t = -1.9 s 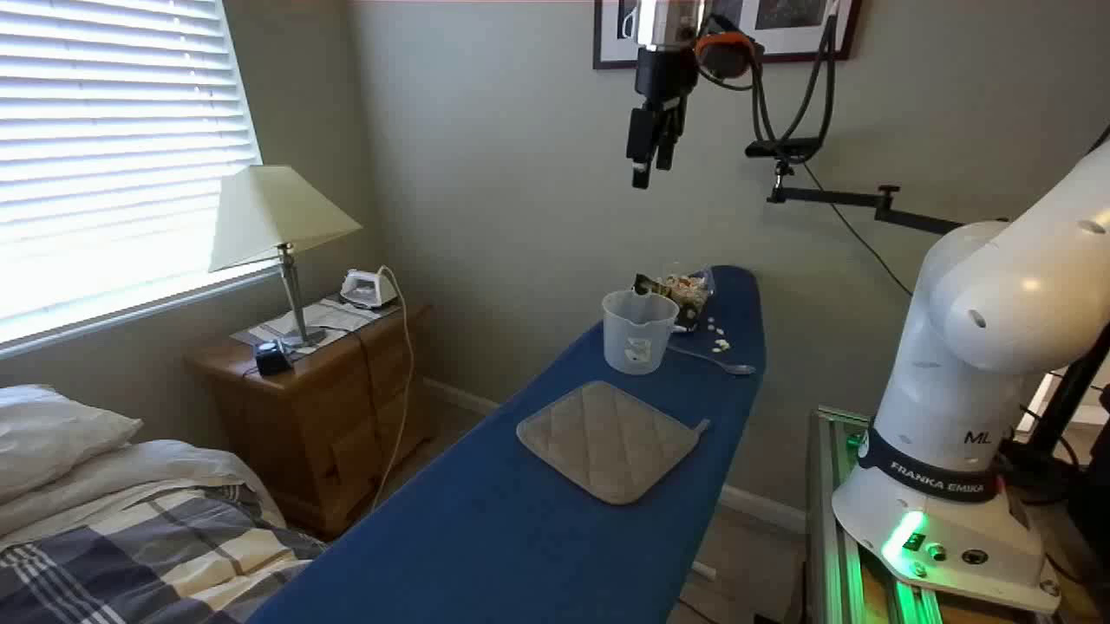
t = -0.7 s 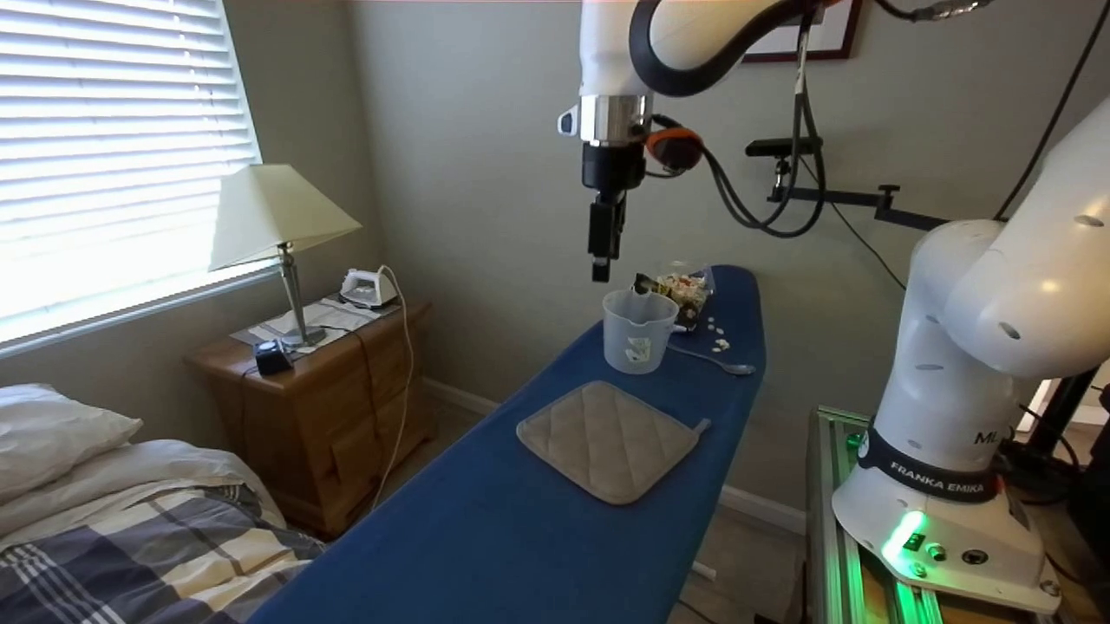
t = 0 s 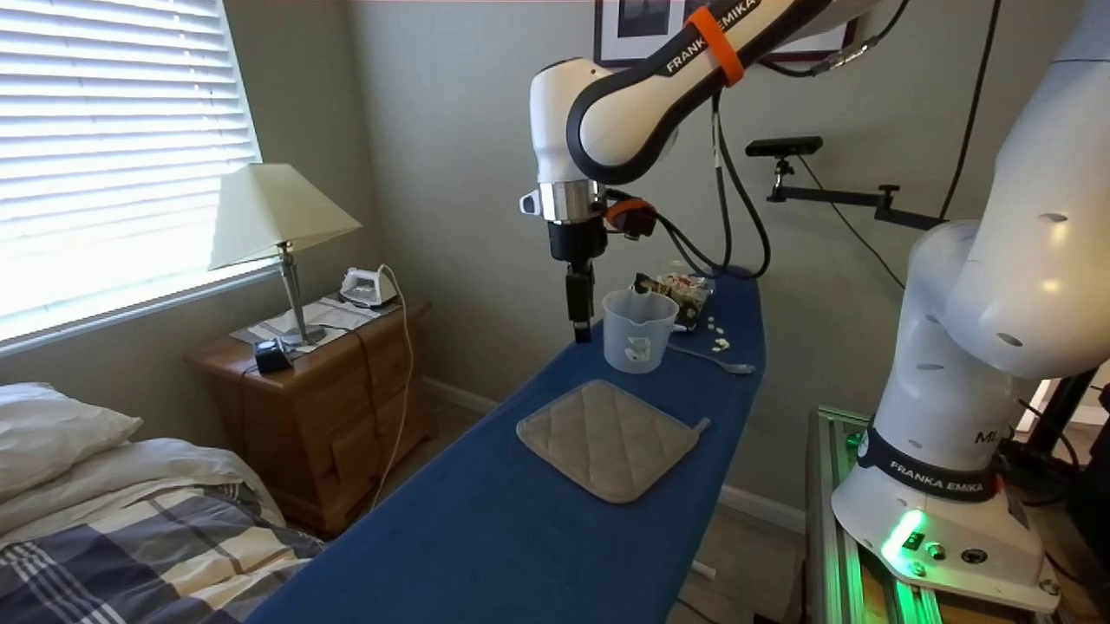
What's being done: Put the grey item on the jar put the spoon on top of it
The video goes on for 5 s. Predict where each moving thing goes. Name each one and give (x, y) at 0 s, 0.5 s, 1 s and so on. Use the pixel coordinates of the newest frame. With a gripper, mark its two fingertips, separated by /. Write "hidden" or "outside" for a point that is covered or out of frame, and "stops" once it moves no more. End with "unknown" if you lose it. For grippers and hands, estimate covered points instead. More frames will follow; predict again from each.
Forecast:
grey quilted pot holder: (609, 440) (609, 440) (609, 440) (609, 440) (609, 442) (605, 439) (588, 425) (572, 411) (561, 384) (559, 339) (573, 295)
gripper: (588, 316)/(584, 341) (583, 336)/(585, 359) (570, 374)/(583, 398) (557, 391)/(574, 415) (553, 401)/(567, 419) (555, 406)/(559, 411) (554, 401)/(555, 402) (543, 368)/(544, 369) (535, 314)/(535, 315) (546, 269)/(545, 269) (568, 222)/(566, 222)

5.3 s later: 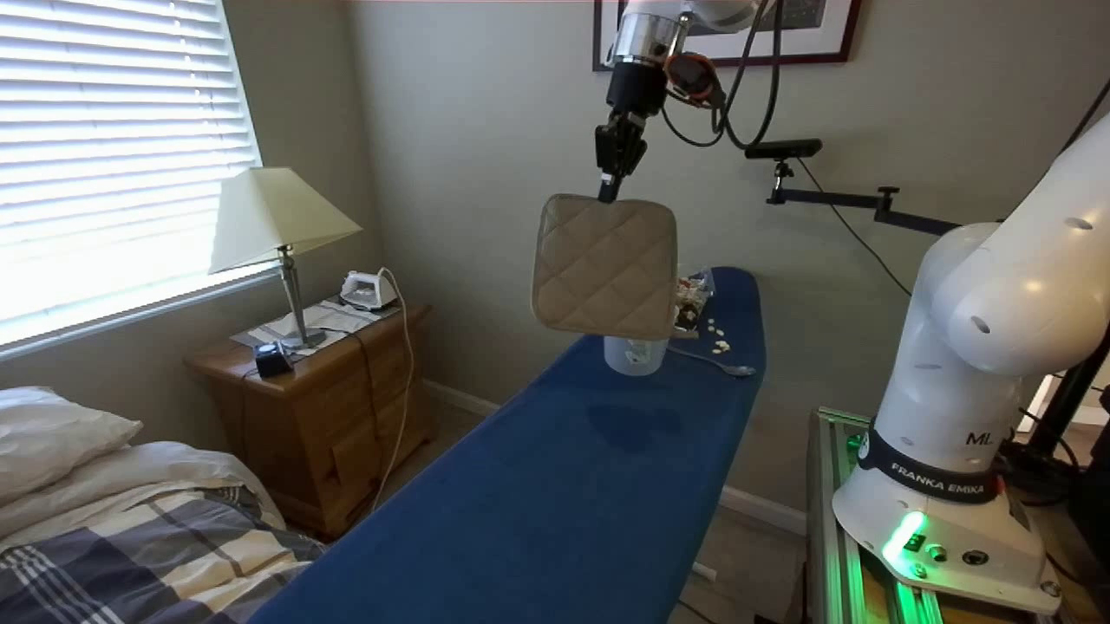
grey quilted pot holder: (605, 267) (633, 269) (640, 267) (637, 275) (633, 286) (633, 291) (627, 294) stops
gripper: (608, 200)/(606, 200) (641, 207)/(640, 207) (650, 211)/(649, 211) (649, 224)/(647, 223) (645, 243)/(644, 243) (646, 257)/(644, 257) (639, 266)/(637, 266) (637, 276)/(634, 276) (642, 269)/(626, 269) (669, 256)/(643, 258) (718, 253)/(695, 258)

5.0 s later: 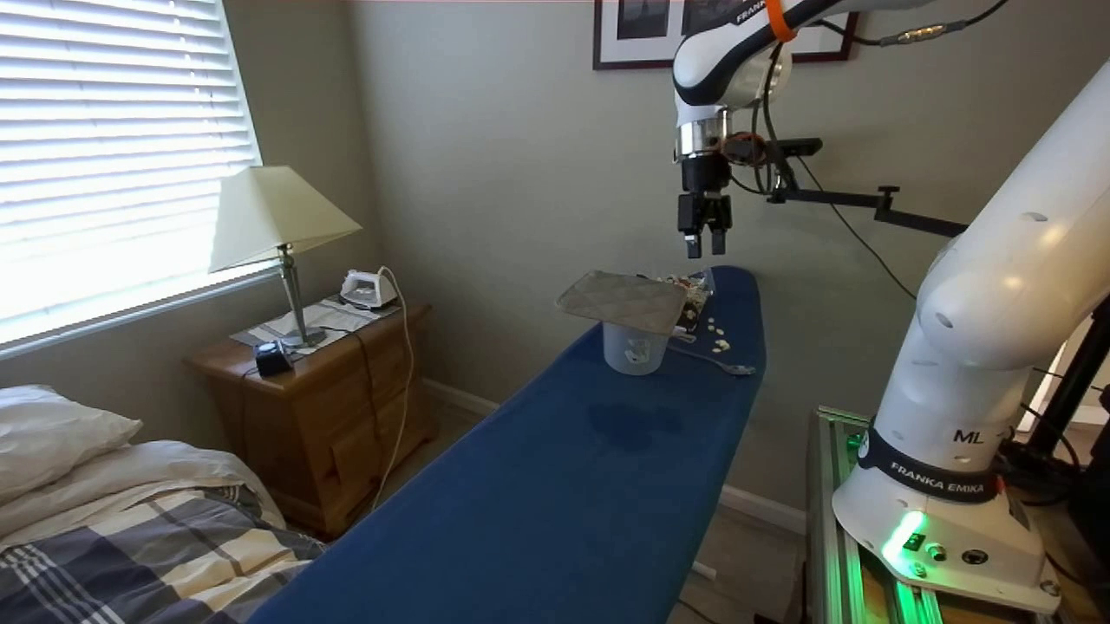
gripper: (718, 253)/(695, 258) (720, 254)/(698, 259) (730, 281)/(710, 289) (733, 313)/(718, 326) (720, 330)/(709, 347) (711, 341)/(703, 357) (707, 351)/(704, 359) (708, 349)/(703, 361) (707, 357)/(706, 360) (706, 358)/(705, 360) (702, 341)/(701, 342)

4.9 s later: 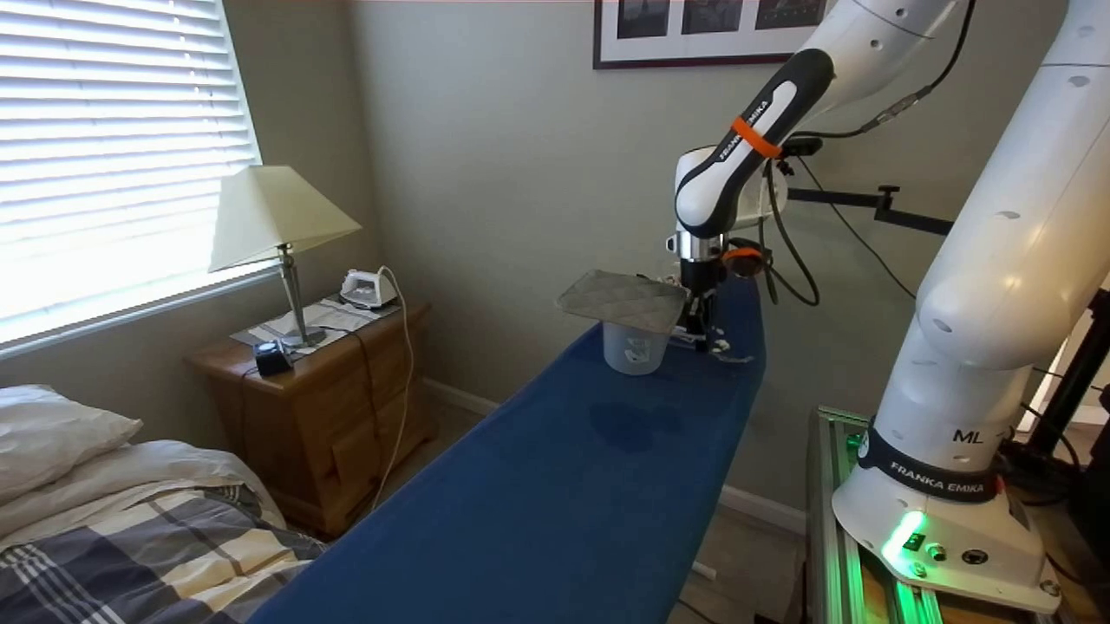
metal spoon: (713, 352) (716, 344) (715, 338) (713, 332) (711, 318) (721, 314) (723, 318) (721, 313) (706, 294) (686, 271) (670, 278)
gripper: (704, 348)/(703, 350) (709, 338)/(707, 339) (717, 342)/(715, 343) (708, 330)/(706, 331) (707, 313)/(705, 313) (719, 311)/(716, 312) (728, 318)/(724, 319) (720, 311)/(717, 312) (712, 292)/(708, 293) (684, 268)/(680, 269) (663, 274)/(660, 274)

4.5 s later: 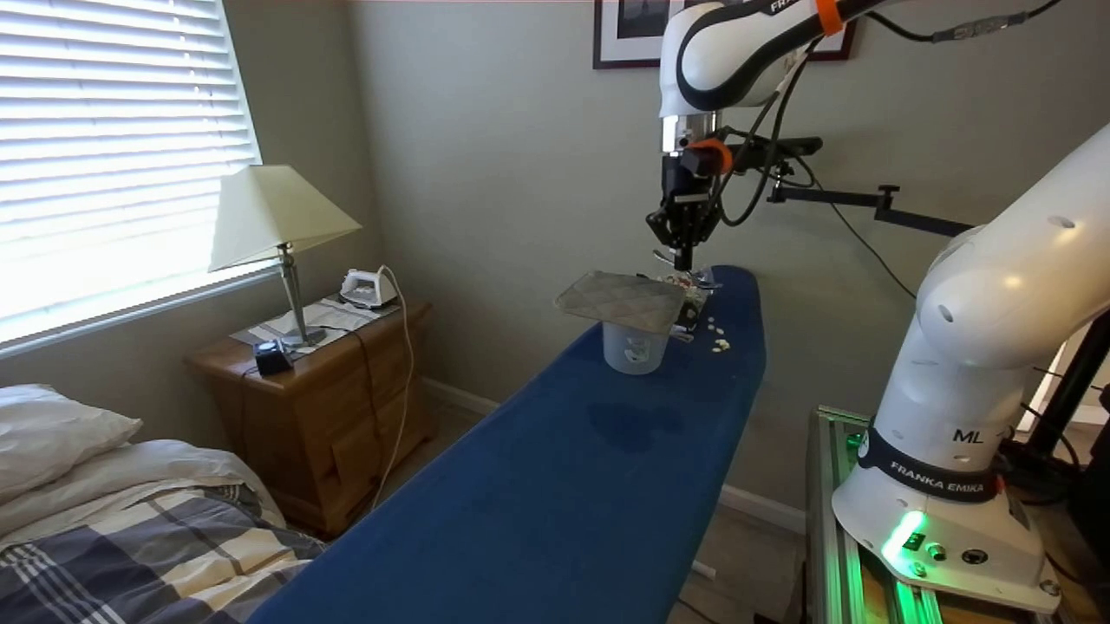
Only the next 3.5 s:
metal spoon: (687, 270) (671, 277) (655, 285) (640, 291) stops
gripper: (685, 269)/(682, 269) (664, 273)/(661, 273) (647, 286)/(644, 287) (639, 288)/(636, 289) (641, 287)/(629, 289) (646, 278)/(615, 282) (643, 250)/(607, 256) unknown

